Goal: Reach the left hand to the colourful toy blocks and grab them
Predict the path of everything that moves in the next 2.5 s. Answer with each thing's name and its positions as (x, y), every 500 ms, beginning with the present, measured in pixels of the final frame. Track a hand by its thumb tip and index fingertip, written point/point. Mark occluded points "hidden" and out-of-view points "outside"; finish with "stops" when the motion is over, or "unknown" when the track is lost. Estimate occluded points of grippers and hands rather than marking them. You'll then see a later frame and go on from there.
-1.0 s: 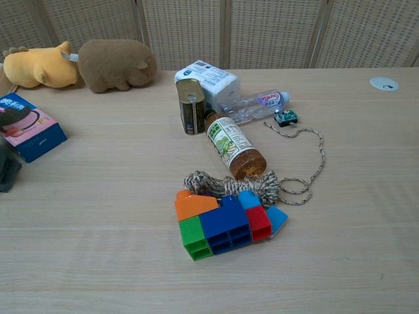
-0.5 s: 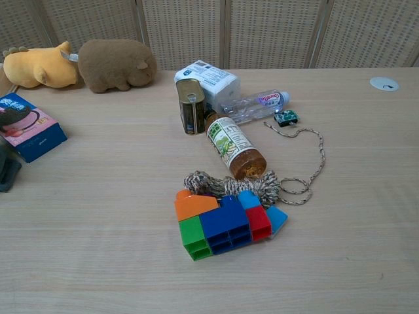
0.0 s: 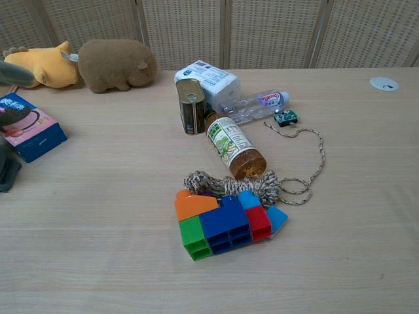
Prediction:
colourful toy block assembly: (222, 224) (222, 224) (222, 224) (220, 228) (206, 231) (189, 180)
left robot hand: (0, 186)/(33, 78) (61, 227)/(122, 122) (135, 257)/(193, 163) (175, 272)/(225, 193) (183, 258)/(218, 197) (167, 209)/(196, 144)

